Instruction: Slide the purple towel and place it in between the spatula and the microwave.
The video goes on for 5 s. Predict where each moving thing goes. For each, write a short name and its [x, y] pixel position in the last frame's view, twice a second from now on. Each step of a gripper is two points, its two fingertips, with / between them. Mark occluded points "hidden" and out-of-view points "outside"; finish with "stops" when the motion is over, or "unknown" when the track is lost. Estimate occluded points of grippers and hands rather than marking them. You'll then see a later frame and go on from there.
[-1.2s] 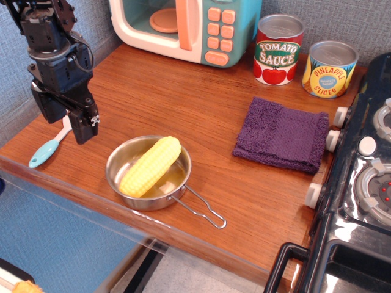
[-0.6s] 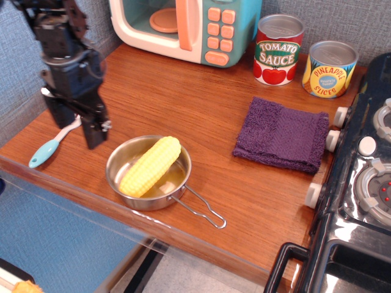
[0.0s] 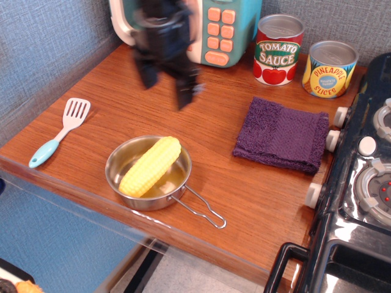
purple towel: [282, 134] [282, 134] [282, 134] [281, 133] [279, 132] [271, 125] [243, 114] [204, 105] [168, 96] [141, 87] [134, 85]
black robot gripper: [148, 87]/[182, 109] [228, 105]/[264, 128] [263, 128]/[301, 151] [259, 134]/[296, 155] [256, 131]/[293, 153] [248, 126]/[284, 146] [221, 115]/[254, 133] [183, 103]/[212, 121] [147, 92]/[173, 109] [121, 83]/[144, 98] [116, 75]/[139, 91]

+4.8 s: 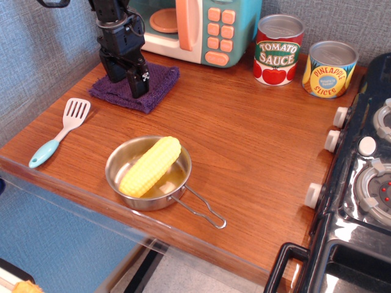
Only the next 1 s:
black robot gripper: [115, 81]/[138, 97] [118, 67]/[141, 81] [121, 53]/[145, 66]

